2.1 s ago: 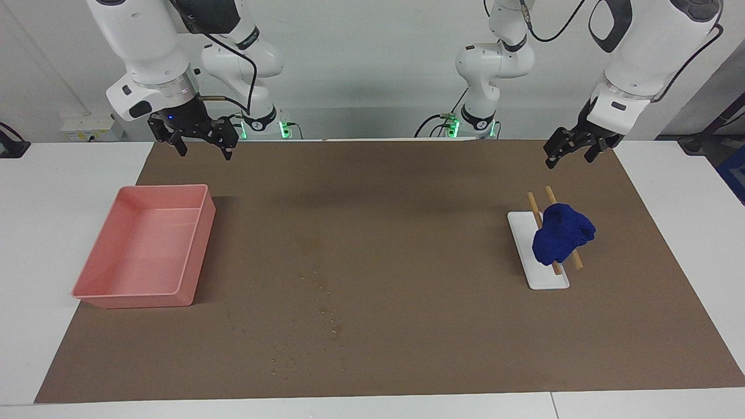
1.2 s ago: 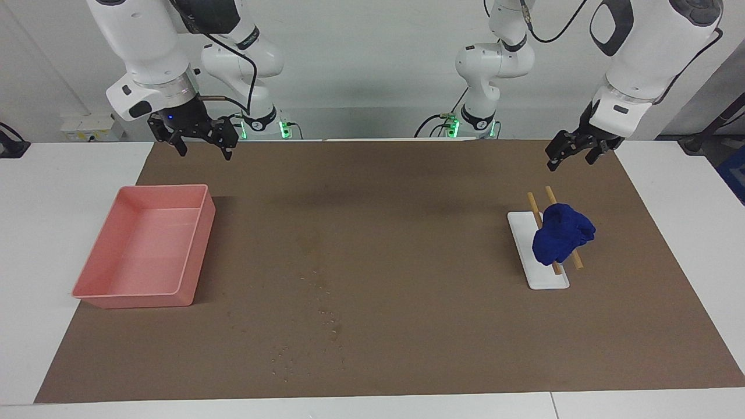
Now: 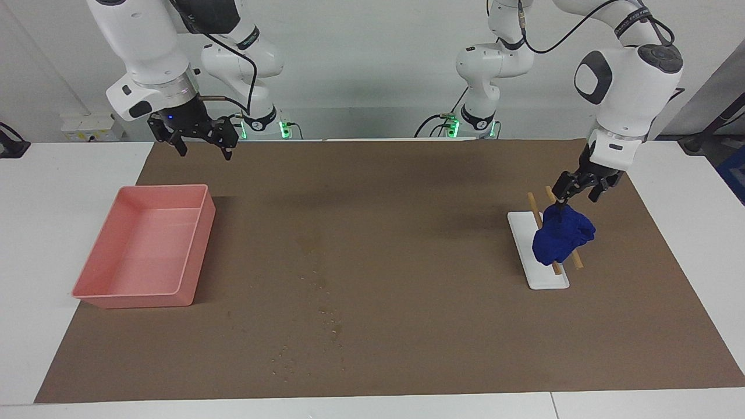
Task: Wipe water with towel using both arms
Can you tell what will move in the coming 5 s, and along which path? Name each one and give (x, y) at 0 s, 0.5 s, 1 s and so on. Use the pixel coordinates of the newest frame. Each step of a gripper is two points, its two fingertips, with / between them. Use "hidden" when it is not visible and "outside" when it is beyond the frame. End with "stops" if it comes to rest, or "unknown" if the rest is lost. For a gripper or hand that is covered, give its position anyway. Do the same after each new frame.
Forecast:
blue towel: (562, 233) (562, 233) (562, 234) (559, 237) (529, 231) (478, 225) (429, 210) (399, 190) (390, 181) (384, 177) (376, 172)
robot's left gripper: (563, 206)/(594, 198) (553, 216)/(584, 208) (543, 223)/(574, 216) (556, 222)/(565, 219) (557, 215)/(561, 213) (495, 213)/(498, 211) (439, 195)/(441, 193) (407, 176)/(408, 174) (391, 164)/(393, 162) (388, 161)/(389, 158) (373, 155)/(375, 153)
robot's right gripper: (186, 153)/(227, 156) (186, 153)/(227, 156) (186, 153)/(227, 156) (186, 153)/(227, 156) (186, 153)/(228, 156) (190, 156)/(231, 159) (231, 164)/(262, 172) (294, 171)/(310, 188) (336, 169)/(344, 195) (350, 166)/(358, 195) (361, 165)/(369, 193)

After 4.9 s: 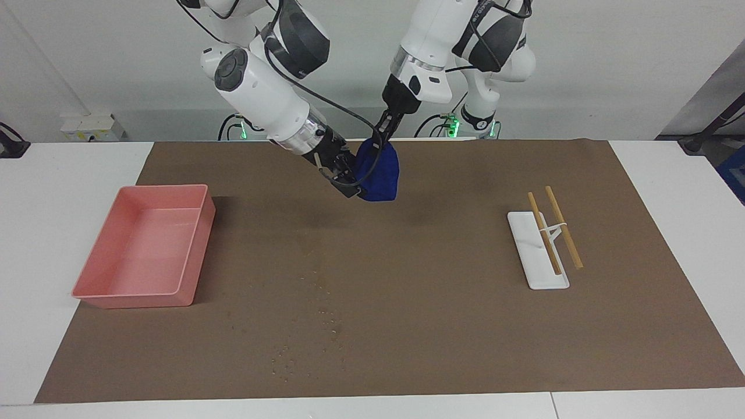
blue towel: (376, 171) (376, 176) (374, 175) (365, 186) (347, 213) (325, 258) (315, 309) (321, 324) (325, 310) (320, 284) (312, 253)
robot's left gripper: (374, 155)/(375, 153) (374, 156)/(375, 154) (373, 157)/(375, 155) (374, 157)/(375, 155) (389, 161)/(401, 146) (476, 164)/(495, 144) (553, 156)/(583, 145) (591, 149)/(625, 142) (592, 163)/(629, 156) (585, 148)/(622, 143) (589, 151)/(626, 146)
robot's right gripper: (357, 165)/(365, 194) (371, 157)/(380, 185) (375, 163)/(380, 178) (375, 168)/(377, 175) (357, 192)/(358, 198) (320, 260)/(321, 265) (318, 307)/(320, 313) (324, 320)/(328, 325) (327, 301)/(331, 306) (317, 274)/(321, 279) (309, 241)/(313, 246)

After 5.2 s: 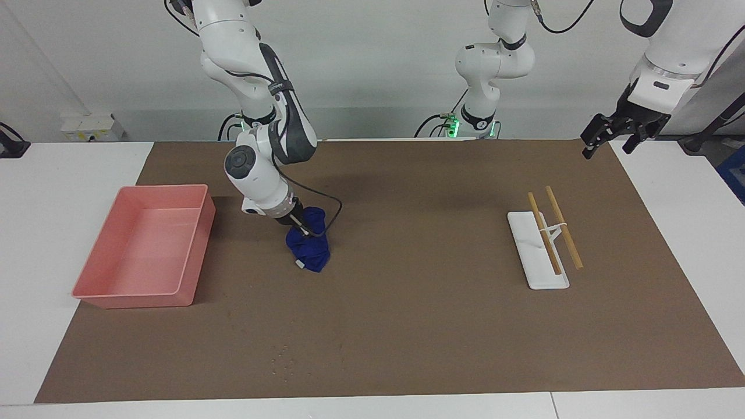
blue towel: (309, 240) (304, 220) (300, 207) (240, 196) (183, 198) (164, 213) (165, 220) stops
robot's left gripper: (590, 154)/(627, 149) (585, 155)/(622, 151) (579, 156)/(616, 152) (569, 156)/(607, 153) stops
robot's right gripper: (306, 229)/(310, 233) (303, 208)/(307, 212) (293, 198)/(298, 202) (242, 182)/(246, 186) (167, 197)/(173, 200) (154, 211)/(160, 213) (153, 211)/(174, 217) (150, 190)/(187, 196) (156, 169)/(196, 175) (150, 154)/(191, 160) (154, 153)/(195, 158)

